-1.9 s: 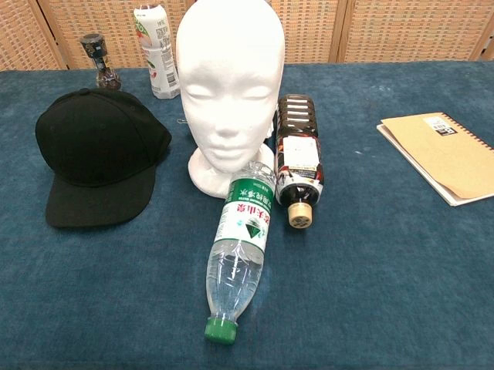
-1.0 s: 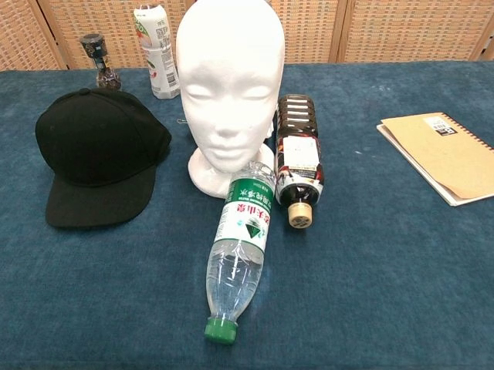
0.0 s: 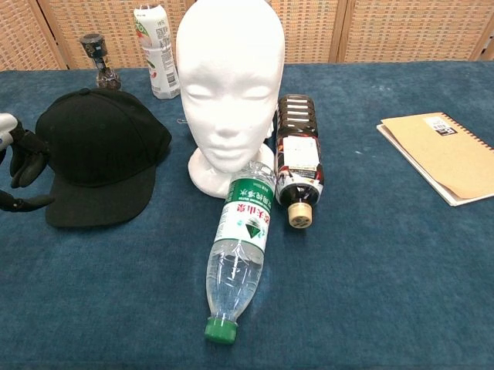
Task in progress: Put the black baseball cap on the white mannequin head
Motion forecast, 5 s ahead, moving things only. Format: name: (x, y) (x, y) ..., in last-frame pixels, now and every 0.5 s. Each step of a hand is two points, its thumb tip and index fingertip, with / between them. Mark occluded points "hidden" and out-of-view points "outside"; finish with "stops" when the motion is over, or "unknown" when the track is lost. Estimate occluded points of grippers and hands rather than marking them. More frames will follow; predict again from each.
black baseball cap: (102, 156) (102, 156) (102, 156) (102, 156) (104, 150) (112, 117) (117, 105) (122, 98) (122, 97) (117, 95) (94, 90)
five-fingered robot hand: (53, 199)/(22, 184) (69, 225)/(46, 213) (83, 232)/(59, 221) (91, 233)/(69, 222) (96, 221)/(76, 212) (104, 170)/(98, 146) (103, 141)/(99, 123) (104, 126)/(101, 113) (103, 125)/(102, 113) (93, 118)/(93, 105) (75, 74)/(69, 62)

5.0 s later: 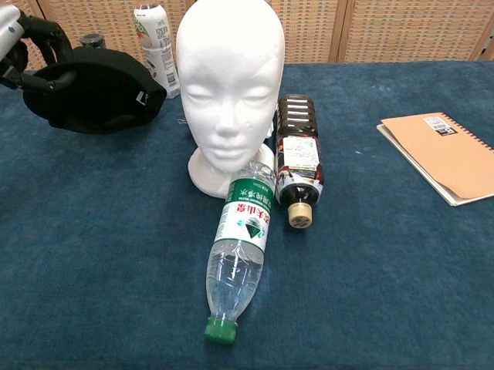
black baseball cap: (94, 90) (93, 42) (141, 5) (211, 1) (238, 0) (233, 0) (220, 2) (212, 13) (206, 22) (201, 29) (199, 30)
five-fingered robot hand: (75, 74)/(69, 62) (63, 0)/(59, 0) outside outside outside outside outside (164, 0)/(158, 0) (158, 15)/(152, 3) (146, 24)/(140, 2) (109, 42)/(111, 0)

